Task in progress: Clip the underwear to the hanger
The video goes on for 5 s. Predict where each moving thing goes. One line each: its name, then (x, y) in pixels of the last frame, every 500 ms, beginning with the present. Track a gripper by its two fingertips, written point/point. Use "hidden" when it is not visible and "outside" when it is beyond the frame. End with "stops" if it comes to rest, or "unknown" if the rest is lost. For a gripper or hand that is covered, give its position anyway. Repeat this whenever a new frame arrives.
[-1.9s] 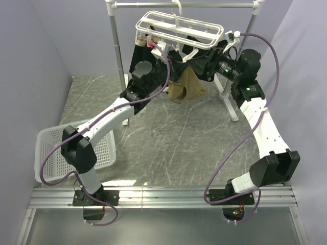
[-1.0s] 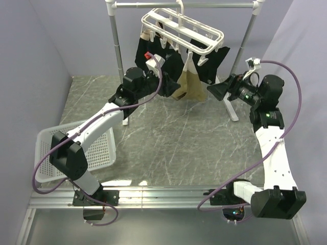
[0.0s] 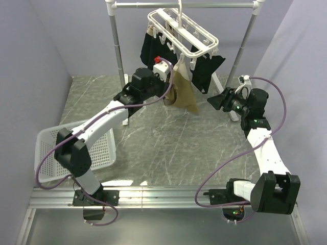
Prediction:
tan underwear with cream waistband: (181, 90) (165, 95) (165, 101) (165, 101) (165, 101) (171, 100) (179, 98) (187, 96) (186, 92) (183, 90) (179, 90)
black underwear: (206, 67) (205, 70) (204, 72) (202, 72) (204, 72) (205, 70) stops
robot's left gripper: (171, 86)/(171, 86) (165, 86)/(165, 86) (164, 79)/(164, 79) (165, 79)/(165, 79) (165, 78)/(165, 78) (161, 79)/(162, 80) (153, 98)/(160, 100) (185, 105)/(185, 105) (194, 97)/(194, 97) (183, 97)/(189, 99) (170, 92)/(178, 99)
robot's right gripper: (208, 99)/(215, 99) (201, 99)/(207, 103) (186, 103)/(187, 112) (176, 107)/(175, 115) (174, 110)/(174, 110) (194, 106)/(194, 106) (200, 112)/(200, 112) (198, 112)/(198, 112) (188, 119)/(188, 119) (189, 114)/(189, 114) (187, 113)/(190, 112)

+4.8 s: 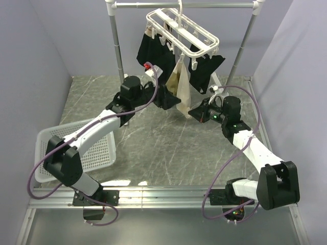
robot's left gripper: (172, 94)/(180, 100) (162, 87)/(171, 95) (161, 77)/(171, 89) (183, 74)/(193, 83) (185, 67)/(196, 72) (190, 67)/(194, 69) (192, 67)/(196, 69) (184, 63)/(197, 70) (178, 62)/(189, 71) (183, 62)/(191, 74) (183, 58)/(192, 69)
robot's right gripper: (189, 112)/(189, 112) (189, 108)/(192, 106) (202, 87)/(213, 81) (209, 67)/(220, 63) (205, 67)/(214, 63) (202, 67)/(210, 63) (199, 62)/(206, 58) (201, 65)/(207, 61) (203, 74)/(210, 69) (193, 78)/(200, 70) (186, 76)/(193, 67)

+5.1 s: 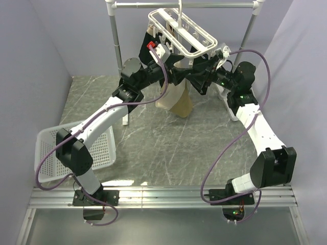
robot's left gripper: (184, 57)/(192, 69) (184, 57)/(192, 68) (187, 55)/(195, 66) (189, 54)/(195, 65) (192, 59)/(194, 64) (193, 59)/(195, 62) (196, 57)/(198, 59) (195, 57)/(198, 58) (188, 54)/(196, 59) (187, 53)/(196, 58) (190, 55)/(197, 59)
robot's right gripper: (185, 76)/(192, 66) (184, 73)/(189, 66) (185, 70)/(188, 66) (185, 69)/(186, 67) (183, 70)/(184, 68) (185, 72)/(188, 66) (186, 70)/(192, 64) (190, 65)/(192, 63) (191, 66)/(193, 64) (190, 69)/(191, 66) (189, 69)/(191, 67)

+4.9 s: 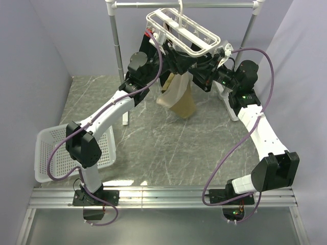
robot's left gripper: (189, 55)/(197, 59) (192, 59)/(197, 62) (194, 57)/(198, 59) (196, 59)/(198, 60) (197, 60)/(197, 60) stops
robot's right gripper: (189, 69)/(191, 67) (189, 69)/(191, 67) (189, 70)/(191, 68) (189, 70)/(191, 68) (189, 75)/(196, 67) (186, 113)/(193, 107) (169, 127)/(180, 114) (163, 122)/(173, 110) (163, 121)/(172, 110) (163, 118)/(172, 107) (165, 109)/(174, 100)

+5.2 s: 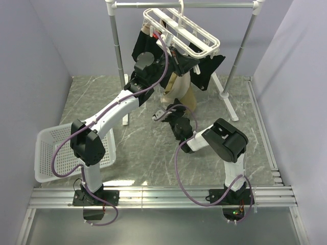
tan underwear with cream waistband: (180, 90) (185, 91) (190, 94) (191, 96) (187, 95) (185, 95) (189, 95) stops
white plastic clip hanger: (181, 33) (182, 34) (182, 34) (185, 34) (189, 35) (193, 35) (194, 34) stops
black underwear with beige waistband: (155, 57) (155, 57) (155, 58) (158, 57) (162, 56) (165, 54) (166, 53) stops
black underwear: (205, 67) (207, 67) (207, 67) (209, 68) (210, 69) stops
robot's left gripper: (198, 60)/(198, 60) (198, 61)/(199, 61) (199, 62)/(199, 62) (200, 62)/(200, 62) (201, 63)/(201, 63) (201, 65)/(201, 65) (201, 65)/(201, 66) stops
robot's right gripper: (169, 105)/(176, 99) (179, 100)/(179, 100) (205, 82)/(205, 82) (200, 89)/(200, 89) (197, 80)/(197, 80) (197, 79)/(197, 79) (198, 79)/(198, 79) (198, 75)/(198, 75) stops

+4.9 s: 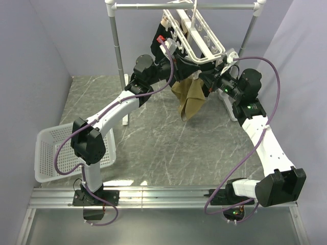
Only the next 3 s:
tan underwear with cream waistband: (190, 95) (190, 95) (188, 93) (188, 92) (194, 89) (204, 86) (209, 85)
black underwear with beige waistband: (167, 52) (168, 53) (171, 58) (169, 58) (170, 58) (169, 61) (170, 63)
black underwear: (209, 71) (210, 71) (212, 73) (212, 72) (216, 69) (220, 61) (218, 56)
robot's left gripper: (198, 66)/(200, 67) (198, 64)/(200, 67) (196, 61)/(201, 67) (190, 60)/(198, 70) (167, 62)/(178, 70) (141, 79)/(157, 82) (131, 91)/(148, 95)
robot's right gripper: (198, 73)/(198, 73) (198, 73)/(198, 73) (197, 72)/(197, 72) (198, 70)/(198, 70) (209, 68)/(209, 68) (216, 73)/(226, 70) (219, 96)/(233, 92)

